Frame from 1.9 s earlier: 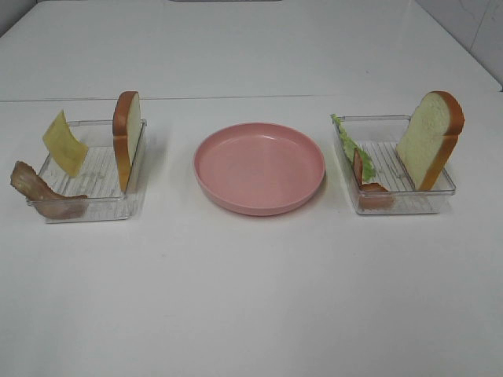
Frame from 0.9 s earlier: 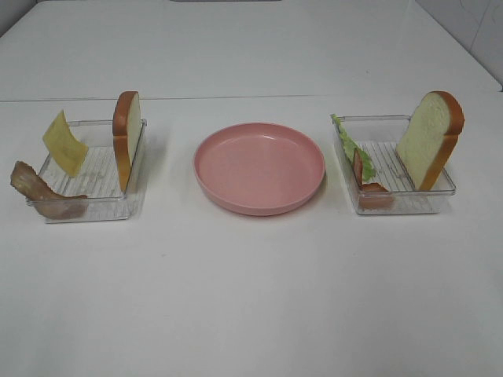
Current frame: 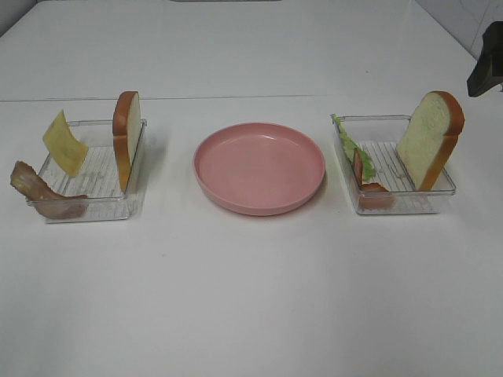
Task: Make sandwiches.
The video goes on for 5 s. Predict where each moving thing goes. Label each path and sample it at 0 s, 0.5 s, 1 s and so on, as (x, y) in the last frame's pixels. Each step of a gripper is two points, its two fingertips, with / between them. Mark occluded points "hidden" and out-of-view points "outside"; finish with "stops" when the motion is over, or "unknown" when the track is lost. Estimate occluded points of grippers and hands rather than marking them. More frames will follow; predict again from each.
white bread slice: (431, 141) (431, 141) (431, 141) (431, 141) (431, 141) (396, 113) (338, 67) (288, 91) (258, 125) (251, 140) (250, 152)
right gripper: (472, 96)/(501, 99) (452, 84)/(501, 86) (423, 134)/(496, 136) (418, 137)/(469, 137) (427, 134)/(451, 131) (396, 102)/(412, 98) (338, 50)/(355, 44) (288, 76)/(305, 71) (257, 113)/(272, 107) (246, 127)/(266, 123) (240, 136)/(266, 133)

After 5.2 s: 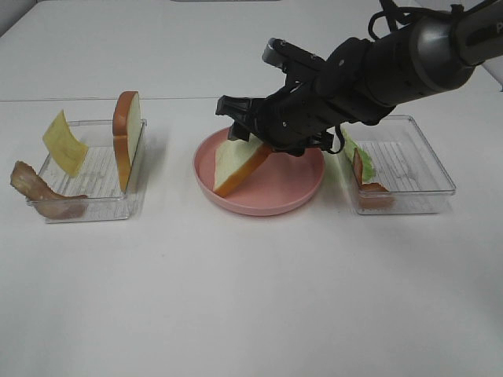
white bread slice: (249, 156) (249, 152) (253, 154) (261, 162) (265, 166) stops
green lettuce leaf: (354, 150) (354, 150) (354, 150) (354, 150) (354, 150) (354, 150) (354, 150) (354, 150) (355, 144) (356, 113) (327, 97)
right gripper: (237, 139)/(266, 137) (231, 133)/(273, 124) (240, 125)/(289, 106) (269, 113)/(321, 80) (290, 112)/(345, 80) (306, 119)/(365, 98) (316, 131)/(372, 118) (328, 138)/(360, 130) (348, 125)/(352, 124) (356, 95)/(361, 93) (332, 79)/(337, 77)

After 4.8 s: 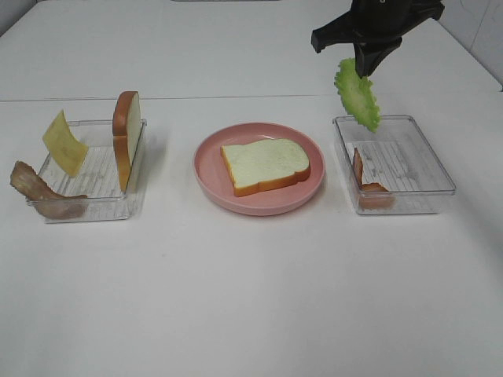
green lettuce leaf: (357, 94) (282, 101) (252, 115) (253, 133) (254, 152) (263, 159) stops
right gripper: (362, 77)/(366, 75) (287, 82)/(292, 80) (260, 95)/(265, 93) (263, 113)/(268, 111) (266, 131)/(271, 129) (249, 151)/(296, 111) (286, 106)/(344, 70) (330, 50)/(402, 18) (341, 119)/(408, 93) (339, 165)/(400, 141) (346, 178)/(381, 164)

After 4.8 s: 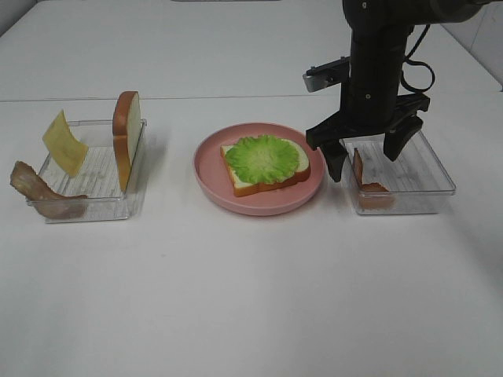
bacon strip: (369, 185) (371, 185) (366, 146) (310, 87) (228, 119) (224, 158) (246, 150) (254, 148) (261, 152) (268, 155) (268, 155)
right gripper: (336, 181)/(391, 160) (362, 172)/(366, 169) (360, 131)/(365, 129) (310, 74)/(315, 71) (231, 104)/(236, 101) (234, 137)/(239, 134) (257, 128)/(262, 125) (268, 126)/(273, 123) (261, 133)/(283, 116) (262, 132)/(312, 88) (286, 80)/(349, 32)

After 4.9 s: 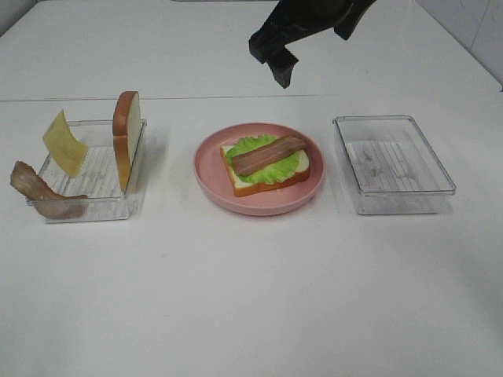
right gripper: (285, 88)/(346, 39) (301, 76)/(373, 29) (370, 169)/(438, 115) (430, 216)/(485, 159) outside outside outside outside outside outside outside

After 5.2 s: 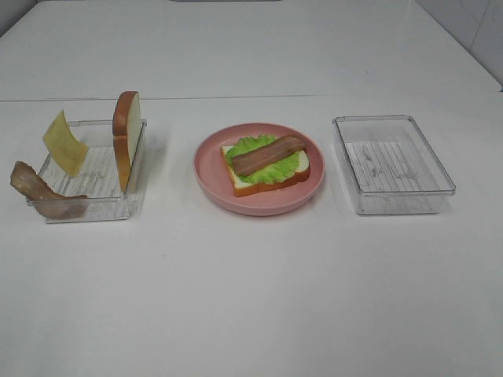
bacon strip: (45, 195) (45, 195) (45, 195) (45, 195) (45, 195) (45, 195) (45, 195) (45, 195) (45, 195) (37, 171) (22, 134)
left gripper: outside outside outside outside outside (10, 147)/(0, 157) (48, 171)/(0, 180) (54, 182)/(4, 188) (36, 177)/(21, 181) (23, 150)/(17, 151) (10, 108)/(5, 110)

